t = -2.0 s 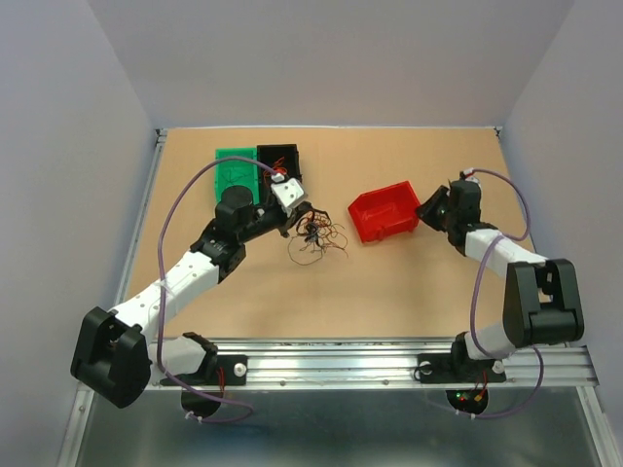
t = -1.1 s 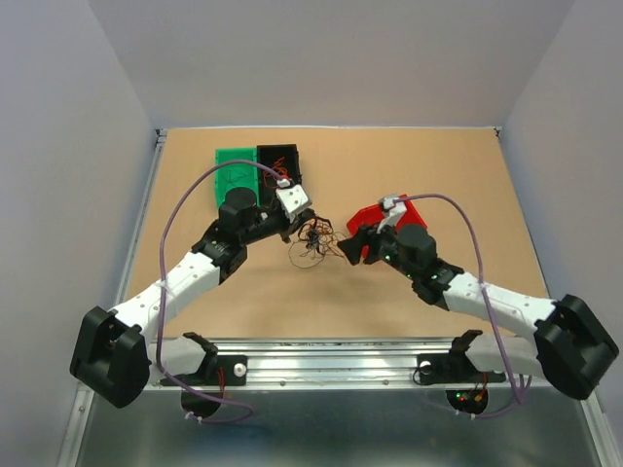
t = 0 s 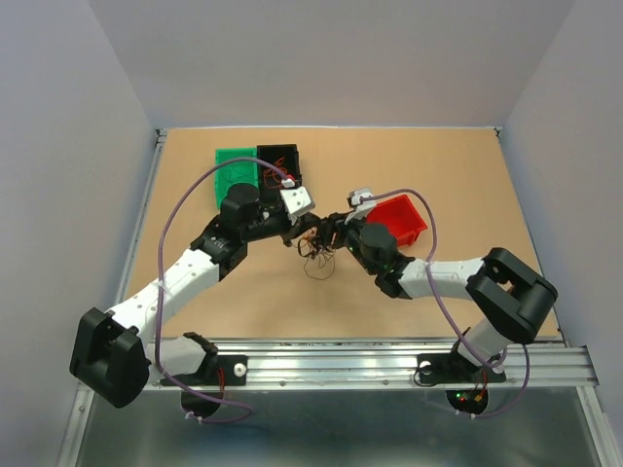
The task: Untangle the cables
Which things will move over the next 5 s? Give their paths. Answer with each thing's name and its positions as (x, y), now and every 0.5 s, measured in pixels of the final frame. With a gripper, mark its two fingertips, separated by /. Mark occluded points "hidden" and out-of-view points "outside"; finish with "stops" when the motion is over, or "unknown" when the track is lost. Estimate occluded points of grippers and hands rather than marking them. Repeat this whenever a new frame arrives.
thick black cable: (312, 238) (312, 200) (310, 213) (310, 224) (308, 224) (293, 216) (274, 206) (299, 221) (310, 238) stops
thin orange cable: (314, 242) (307, 222) (298, 245) (303, 258) (305, 256) (306, 249) (312, 242) (320, 252) (331, 265) (335, 275) (335, 281)
thin orange cable: (317, 246) (309, 232) (297, 252) (303, 264) (305, 265) (306, 258) (311, 251) (318, 261) (331, 273) (337, 282) (337, 289)
thin brown cable: (317, 258) (302, 236) (294, 242) (300, 248) (302, 247) (295, 243) (287, 243) (298, 256) (312, 270) (318, 279) (318, 281)
thin black cable: (317, 250) (307, 220) (302, 226) (307, 231) (306, 229) (290, 224) (273, 222) (297, 235) (314, 258) (321, 271) (319, 273)
robot's left gripper: (321, 221)/(321, 221) (307, 180)/(307, 180) (304, 187)/(304, 187) (308, 202)/(308, 202) (306, 201)/(306, 201) (283, 188)/(283, 188) (221, 169)/(221, 169) (291, 194)/(291, 194) (309, 213)/(310, 214) (309, 213)/(322, 243) (327, 247)/(327, 277)
robot's right gripper: (316, 219)/(331, 214) (303, 242)/(315, 237) (308, 241)/(324, 234) (315, 246)/(330, 237) (307, 252)/(321, 243) (301, 243)/(301, 243) (317, 236)/(317, 236) (323, 240)/(323, 240) (335, 255)/(335, 255) (334, 264)/(334, 264) (329, 273)/(329, 273)

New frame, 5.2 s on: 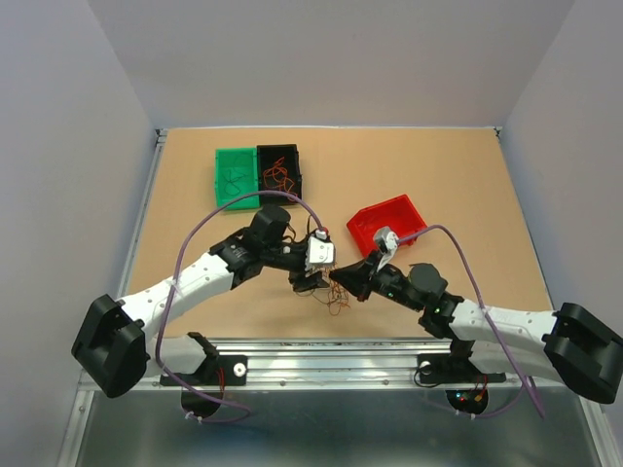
thin orange cable: (335, 284) (333, 279) (328, 256) (317, 211) (298, 140) (278, 152) (286, 175) (283, 182) stops
thin orange cable: (337, 291) (337, 289) (334, 270) (330, 260) (328, 258) stops
robot's left gripper: (331, 260)/(330, 285) (329, 265)/(329, 265) (331, 250)/(331, 250) (324, 203)/(324, 203) (281, 125)/(281, 125) (273, 121)/(273, 121) (287, 163)/(287, 163) (278, 167)/(280, 168) (268, 157)/(286, 166) (297, 207)/(306, 229) (314, 230)/(317, 254)
robot's right gripper: (327, 275)/(327, 275) (322, 273)/(330, 263) (316, 265)/(330, 253) (317, 252)/(321, 250) (317, 250)/(317, 250) (314, 253)/(314, 253) (314, 253)/(314, 253) (314, 253)/(314, 253) (315, 247)/(315, 247) stops

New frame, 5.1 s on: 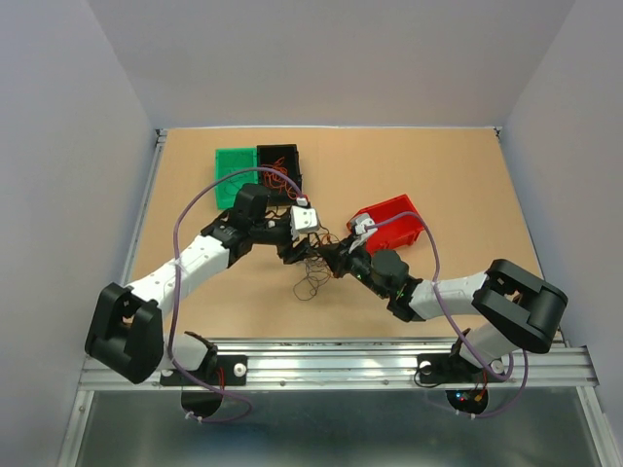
thick black cable: (313, 239) (312, 239) (312, 238) (312, 236) (310, 236) (308, 235) (308, 235) (308, 235) (303, 235) (297, 233) (291, 230)
thin orange cable: (327, 255) (327, 255) (325, 256) (323, 256) (321, 254) (315, 251) (316, 252) (319, 255) (330, 253) (351, 242) (387, 236)
thin brown cable: (312, 276) (311, 274) (308, 265) (305, 255) (299, 248) (297, 245) (299, 246) (300, 247) (299, 242) (301, 232) (305, 232)
thin black cable: (313, 267) (311, 263) (308, 252) (304, 240) (299, 233) (297, 230) (299, 232) (299, 233) (287, 229) (269, 222) (266, 212)
robot's left gripper: (314, 232)/(317, 254) (315, 244)/(315, 244) (308, 227)/(308, 227) (306, 220)/(306, 220) (296, 209)/(296, 209) (296, 208)/(296, 208) (298, 214)/(298, 214) (299, 217)/(299, 217) (290, 207)/(290, 207) (255, 190)/(255, 190) (252, 185)/(252, 185)
robot's right gripper: (318, 246)/(318, 246) (316, 247)/(319, 245) (313, 253)/(323, 247) (306, 251)/(323, 242) (313, 244)/(327, 238) (321, 247)/(340, 237) (314, 246)/(334, 235) (307, 241)/(323, 233) (327, 237)/(327, 237) (378, 238)/(378, 238) (427, 238)/(427, 238)

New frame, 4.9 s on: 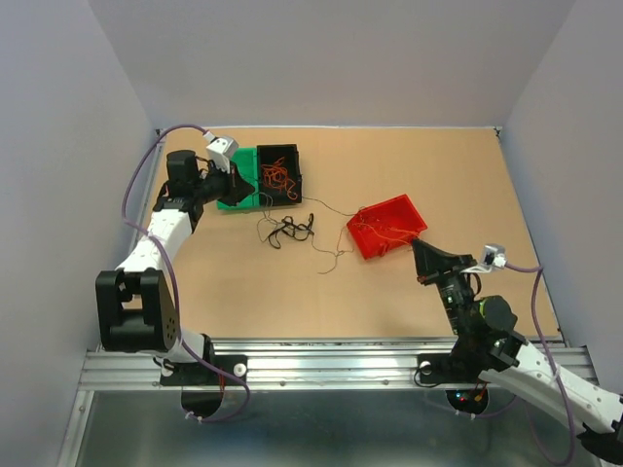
thick black cable: (291, 231) (289, 230) (251, 230) (222, 230) (215, 231) (215, 231) (215, 231) (215, 231) (218, 232) (222, 233) (278, 241)
thin orange cable: (383, 233) (404, 247) (431, 248) (437, 246) (393, 231) (312, 191) (281, 170) stops
thin brown cable: (308, 233) (296, 224) (260, 223) (226, 230) (201, 248) (201, 248) (201, 248) (201, 248) (210, 251) (227, 256) (303, 248)
thin black cable: (268, 214) (257, 206) (211, 208) (186, 210) (200, 213) (200, 213) (201, 213) (203, 214) (217, 222) (239, 236) (292, 233)
robot's left gripper: (253, 187)/(253, 187) (239, 178)/(239, 178) (206, 183)/(206, 183) (168, 194)/(168, 194) (190, 196)/(190, 196) (191, 196)/(191, 196) (194, 196)/(194, 196) (195, 197)/(195, 197) (216, 200)/(216, 200) (251, 200)/(251, 200) (300, 182)/(300, 182)
robot's right gripper: (415, 237)/(415, 237) (433, 242)/(433, 242) (443, 243)/(443, 243) (458, 244)/(458, 244) (393, 217)/(393, 217) (312, 174)/(312, 174) (291, 149)/(291, 149) (281, 155)/(281, 155) (277, 171)/(285, 171) (290, 168)/(311, 163) (325, 229)/(341, 218)

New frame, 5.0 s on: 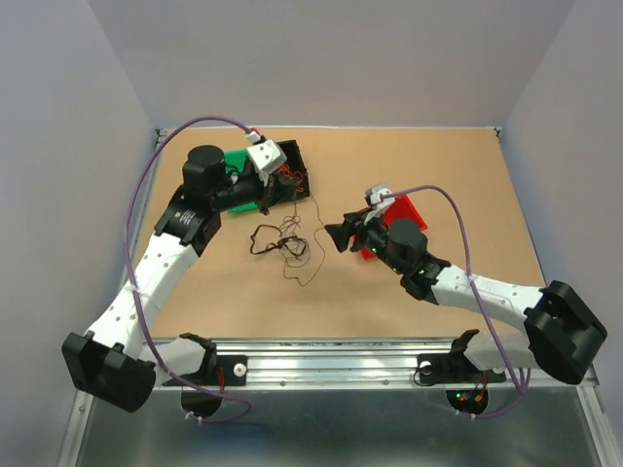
thick black cable: (278, 241) (303, 254) stops
thin brown cable: (303, 248) (327, 265) (325, 261) (325, 259) (325, 258) (325, 257) (341, 247) (357, 228) (369, 195) (385, 157) (386, 156)
thin black cable: (292, 233) (326, 246) (326, 252) (326, 254) (325, 255) (325, 255) (324, 246) (321, 238) stops
robot's left gripper: (297, 185)/(297, 185) (321, 214)/(321, 214) (316, 206)/(326, 233) (319, 214)/(326, 243) (325, 221)/(329, 249) (336, 221)/(339, 243) (338, 228)/(338, 228) (319, 210)/(319, 210) (314, 211)/(314, 211) (301, 199)/(316, 216) (299, 189)/(316, 210)
robot's right gripper: (323, 226)/(340, 215) (331, 237)/(339, 229) (338, 228)/(338, 228) (339, 228)/(339, 228) (339, 221)/(339, 221) (336, 216)/(336, 216) (347, 208)/(347, 208) (378, 191)/(378, 191) (388, 137)/(388, 137) (405, 76)/(405, 76) (410, 77)/(410, 77)

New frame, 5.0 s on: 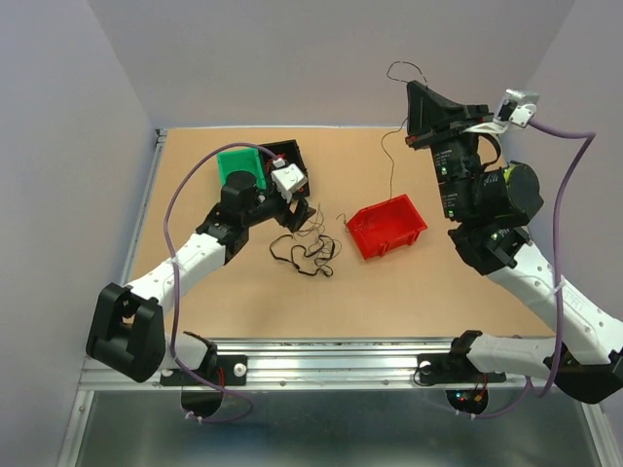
thin brown cable: (386, 156) (380, 179) (417, 191) (408, 199) (395, 209) (384, 216) (383, 222) (378, 220) stops
robot's left gripper: (299, 189)/(316, 210) (284, 185)/(303, 202) (285, 187)/(304, 204) (292, 191)/(310, 208) (326, 208)/(338, 226) (343, 220)/(352, 237) (343, 226)/(351, 240) (317, 201)/(328, 211) (314, 202)/(324, 212) (309, 197)/(320, 209) (302, 200)/(317, 216)
robot's right gripper: (410, 79)/(410, 79) (407, 117)/(407, 117) (439, 142)/(439, 142) (435, 157)/(435, 157) (413, 173)/(413, 173) (394, 202)/(394, 202) (381, 208)/(381, 208) (369, 221)/(369, 221) (372, 212)/(378, 211) (373, 211)/(391, 210) (334, 239)/(356, 232)

